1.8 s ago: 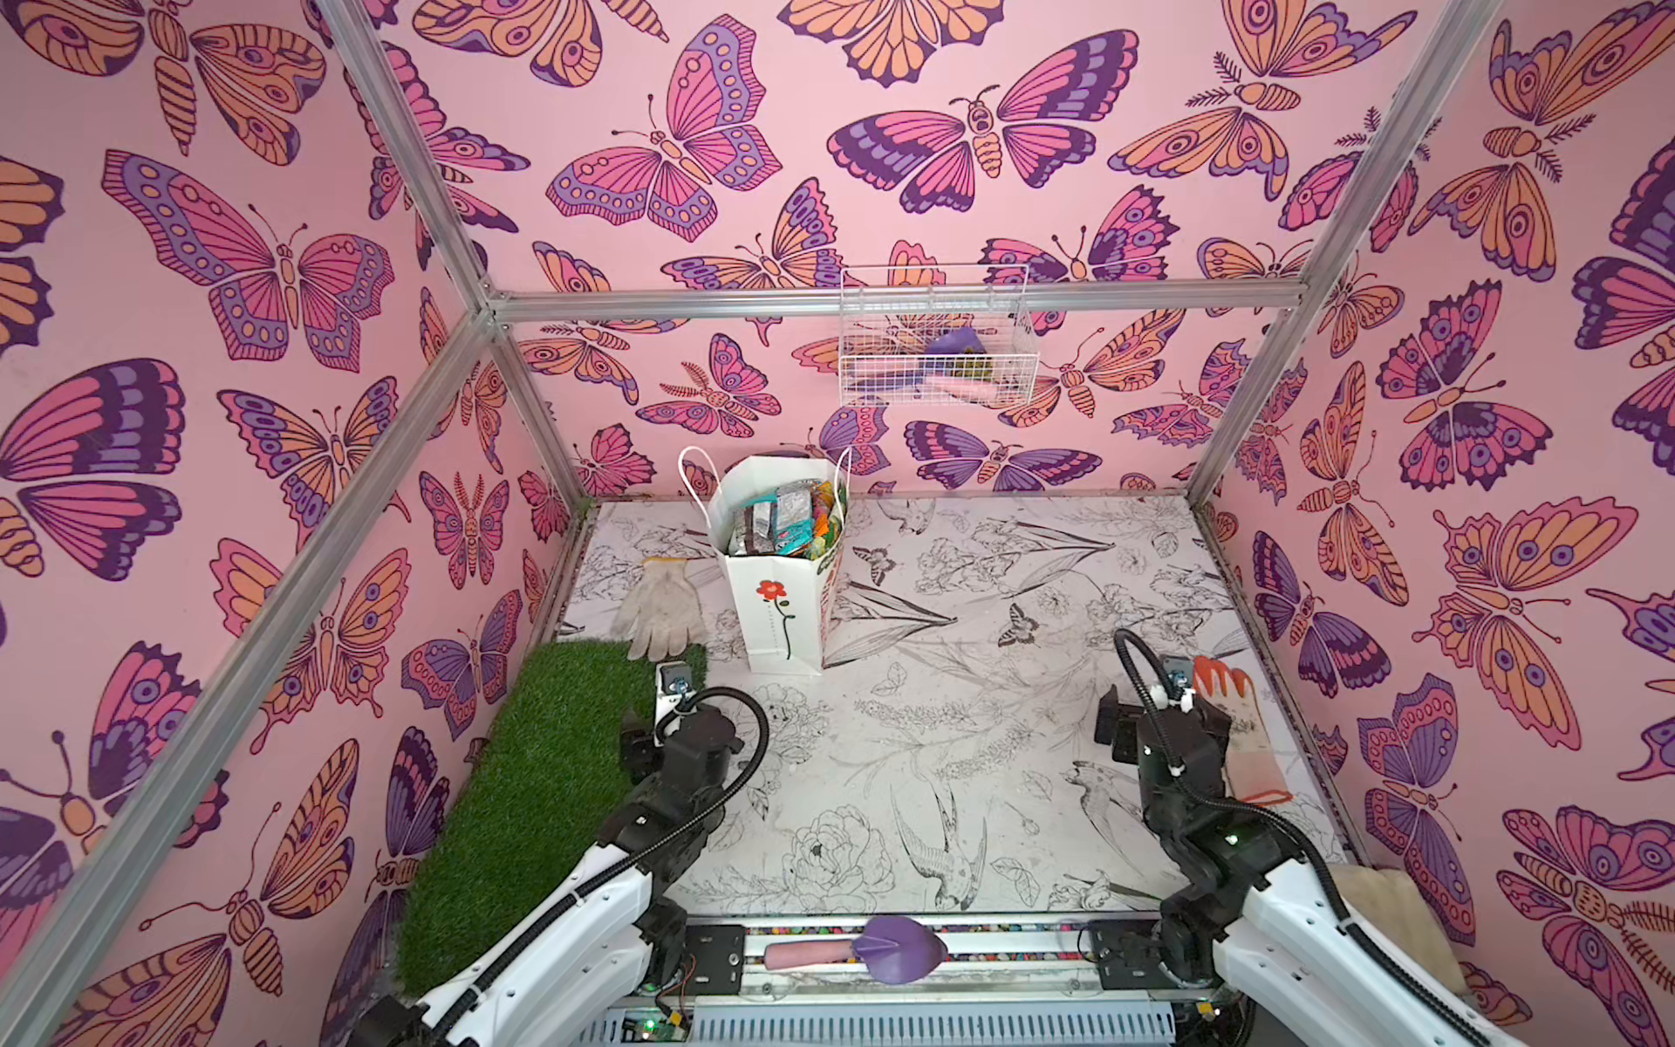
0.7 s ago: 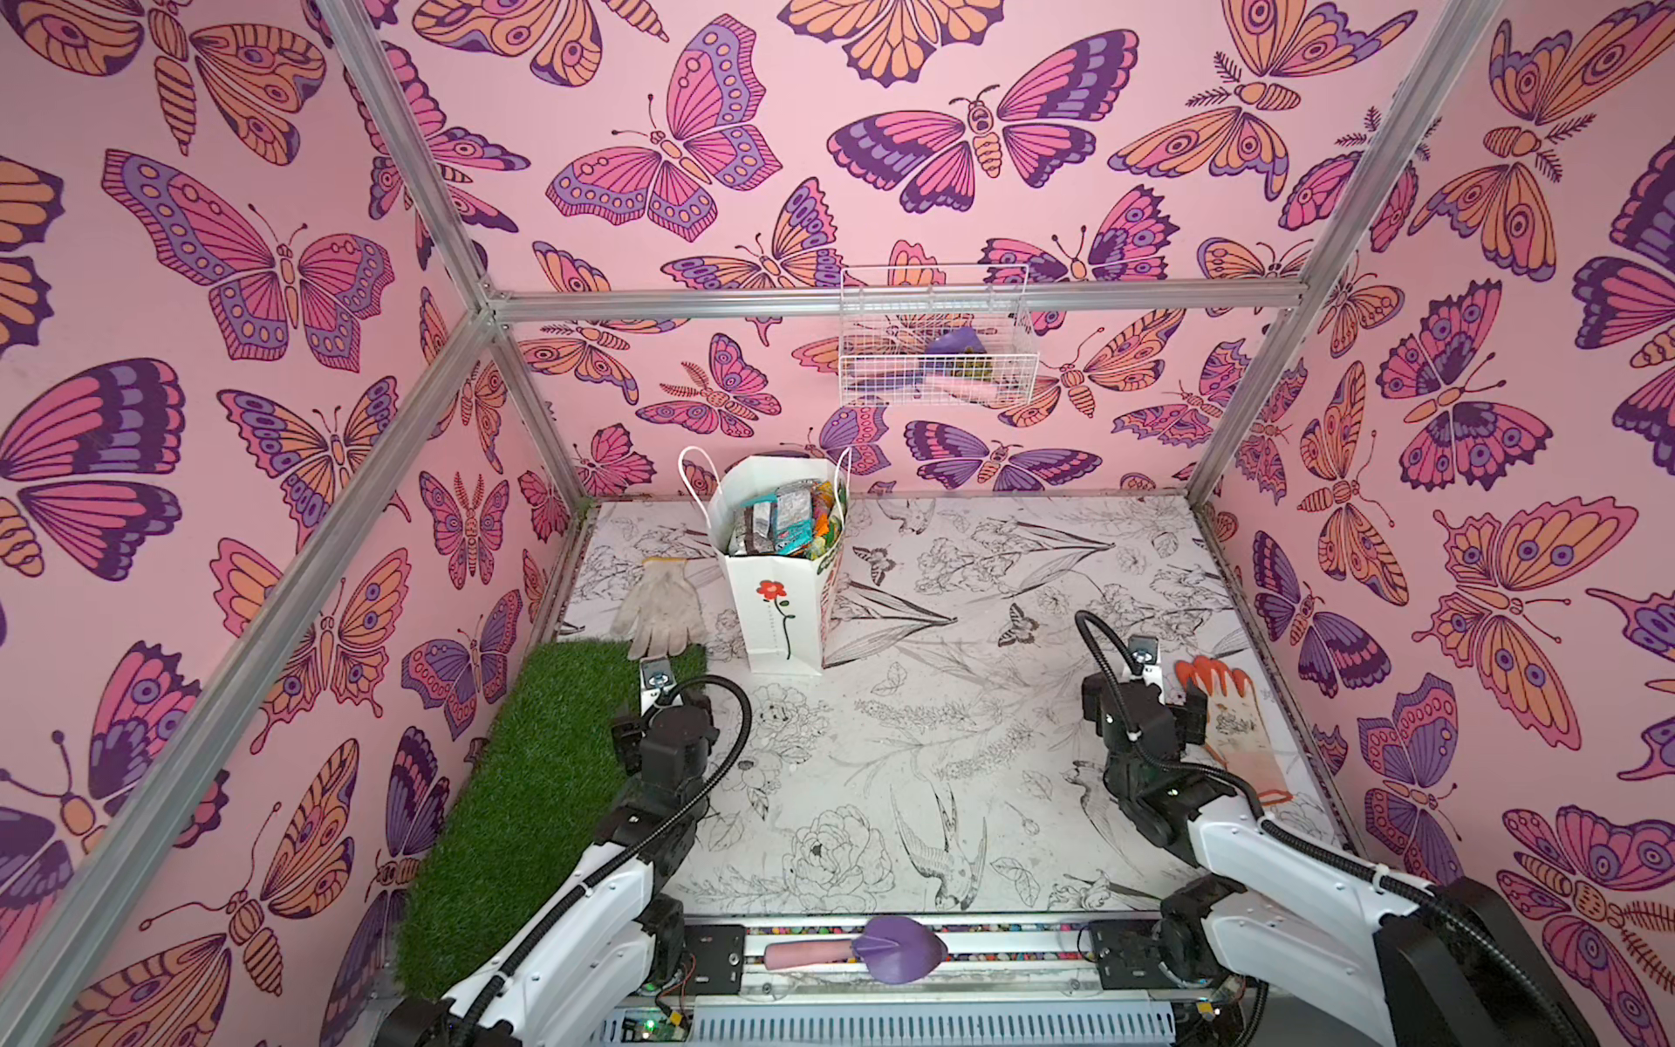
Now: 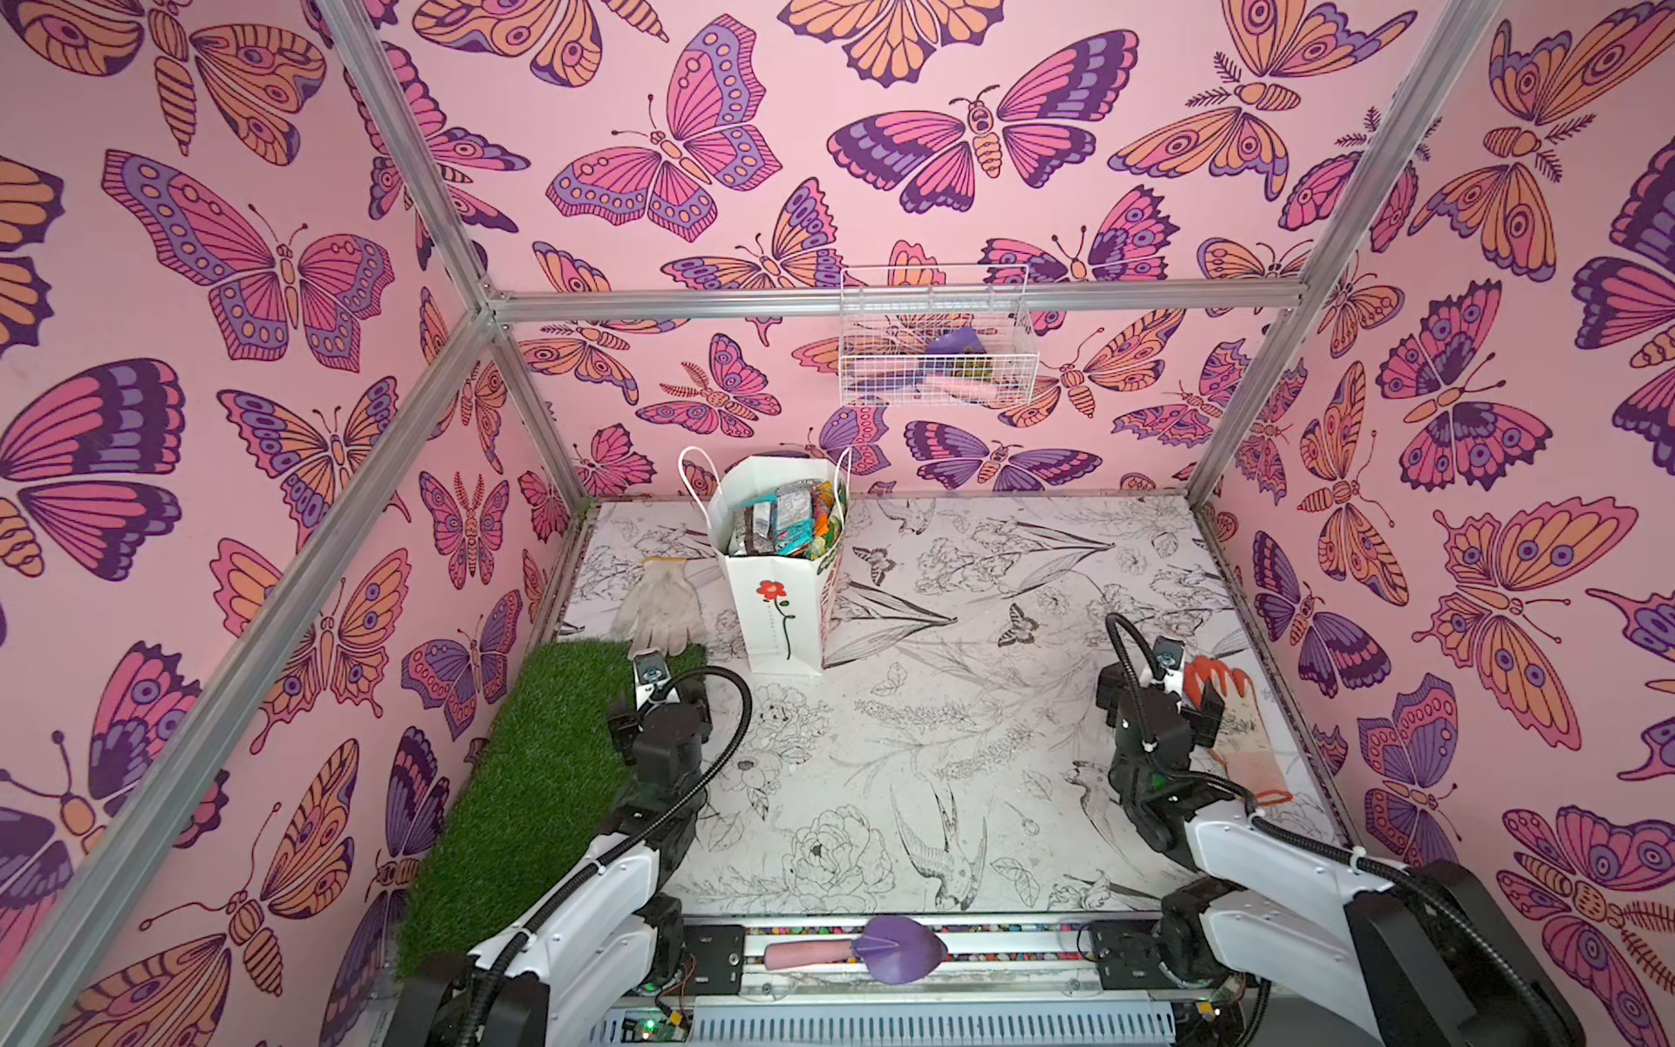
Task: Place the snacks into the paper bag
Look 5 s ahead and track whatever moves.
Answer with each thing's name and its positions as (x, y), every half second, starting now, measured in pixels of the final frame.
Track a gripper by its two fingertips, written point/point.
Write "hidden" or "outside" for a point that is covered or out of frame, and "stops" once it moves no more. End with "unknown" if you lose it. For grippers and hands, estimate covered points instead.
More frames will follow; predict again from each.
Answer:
robot's left gripper: (623, 691)/(678, 677) (619, 688)/(674, 673) (617, 685)/(672, 668) (616, 682)/(671, 665) (627, 678)/(681, 664) (626, 683)/(679, 668) (639, 669)/(707, 659) (654, 662)/(721, 660) (657, 661)/(724, 660) (669, 658)/(735, 663) (647, 626)/(711, 624)
robot's right gripper: (1130, 661)/(1206, 681) (1127, 657)/(1202, 678) (1125, 644)/(1199, 665) (1131, 649)/(1205, 674) (1107, 647)/(1181, 662) (1086, 647)/(1159, 652) (1086, 647)/(1159, 652) (1100, 643)/(1174, 654) (1119, 616)/(1191, 631) (1104, 634)/(1172, 645) (1102, 635)/(1171, 646)

